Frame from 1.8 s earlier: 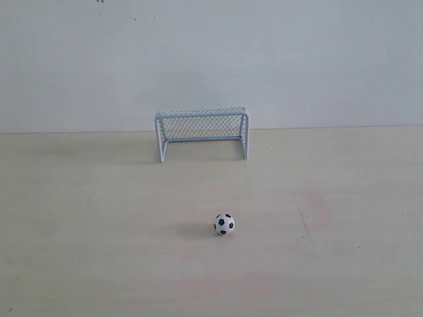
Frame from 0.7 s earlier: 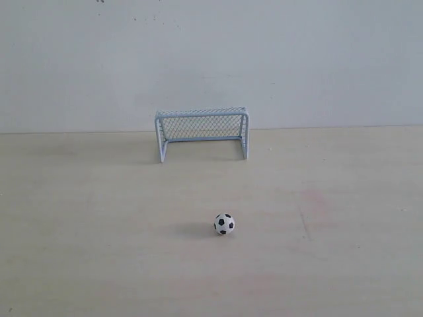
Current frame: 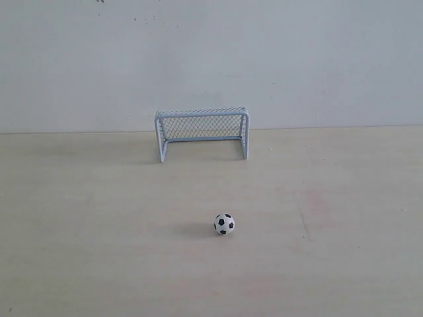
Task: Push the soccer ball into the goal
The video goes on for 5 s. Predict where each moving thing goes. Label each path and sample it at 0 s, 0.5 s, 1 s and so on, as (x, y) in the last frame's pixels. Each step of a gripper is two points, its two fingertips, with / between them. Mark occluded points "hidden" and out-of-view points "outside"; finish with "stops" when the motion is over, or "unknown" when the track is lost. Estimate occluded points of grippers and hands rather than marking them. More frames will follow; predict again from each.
robot's right gripper: outside outside (331, 259)/(331, 259) (312, 226)/(312, 226) (328, 229)/(328, 229) (297, 259)/(297, 258) (236, 246)/(236, 246) (228, 257)/(227, 257) (228, 256)/(228, 256) (230, 255)/(230, 255) (206, 138)/(206, 137)

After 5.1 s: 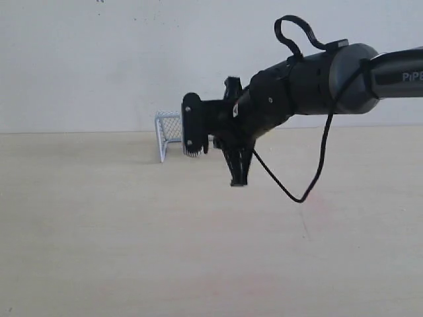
black and white soccer ball: hidden (185, 145) (177, 145) (171, 147) (173, 149) (174, 149) (173, 151) (172, 154) (174, 156) (173, 158) (169, 160)
robot's right gripper: (223, 155)/(223, 155) (287, 237)/(287, 237) outside outside outside (361, 177)/(361, 176) outside outside outside outside outside

